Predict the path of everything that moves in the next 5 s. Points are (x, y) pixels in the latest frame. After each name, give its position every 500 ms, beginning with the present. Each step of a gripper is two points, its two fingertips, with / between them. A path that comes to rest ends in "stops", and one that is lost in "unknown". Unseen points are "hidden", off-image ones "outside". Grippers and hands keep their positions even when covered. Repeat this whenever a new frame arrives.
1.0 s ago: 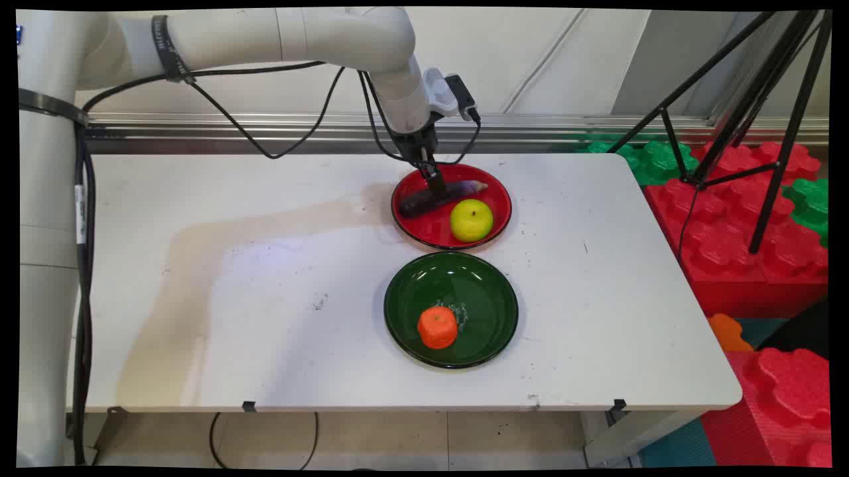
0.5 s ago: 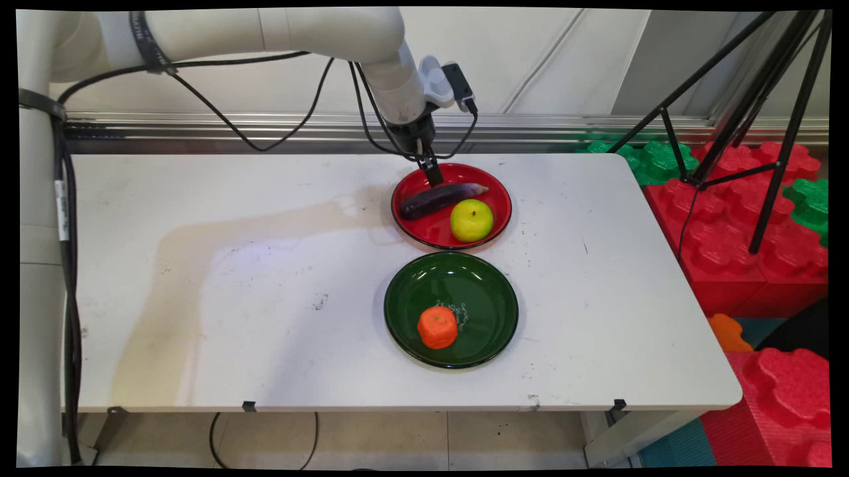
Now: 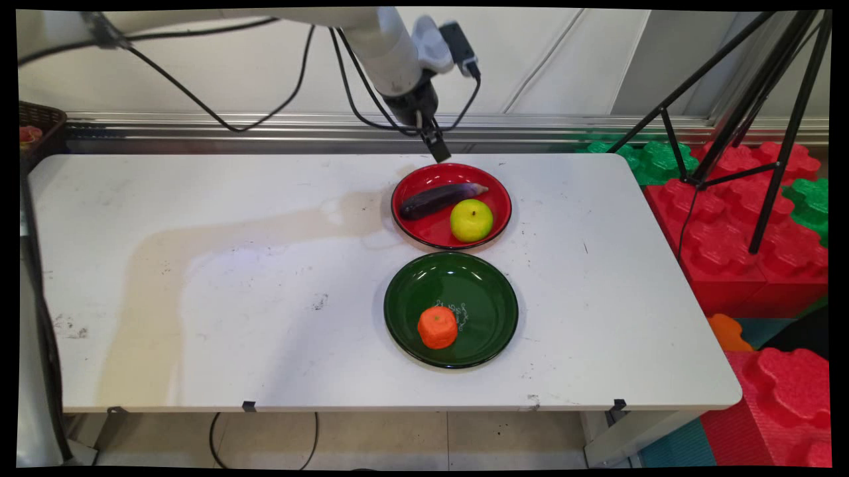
orange carrot piece: (438, 327) (438, 327) (438, 327) (438, 327) (438, 327) (438, 327) (438, 327) (438, 324) (438, 314) (414, 279) (366, 235)
black two-finger gripper: (443, 160)/(435, 139) (437, 163)/(429, 140) (427, 207)/(420, 179) (428, 272)/(421, 237) (436, 311)/(429, 274) (443, 342)/(436, 304) (444, 350)/(438, 314) (442, 341)/(438, 315) (440, 331)/(436, 304) (412, 295)/(413, 269) (361, 250)/(366, 226)

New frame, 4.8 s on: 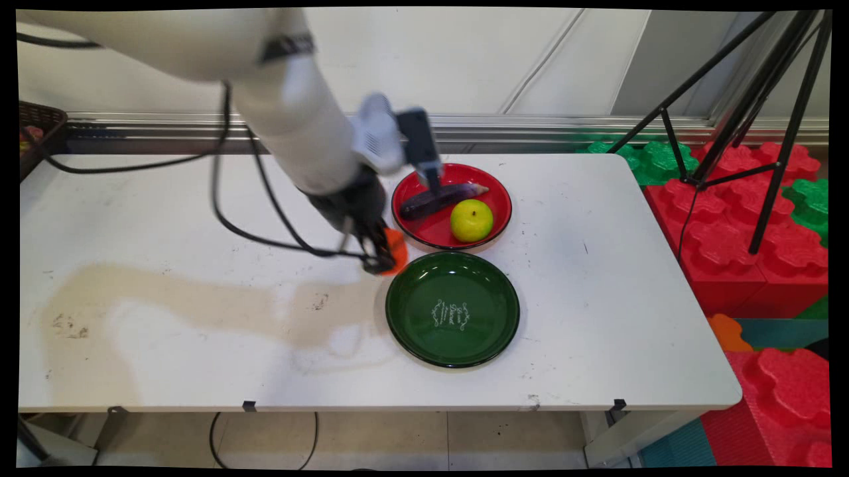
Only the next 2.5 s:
orange carrot piece: (386, 252) (335, 209) (319, 182) (320, 175) (328, 189) (333, 203)
black two-finger gripper: (381, 268)/(386, 244) (332, 222)/(335, 200) (318, 193)/(319, 173) (321, 185)/(319, 166) (330, 198)/(327, 179) (334, 211)/(332, 192)

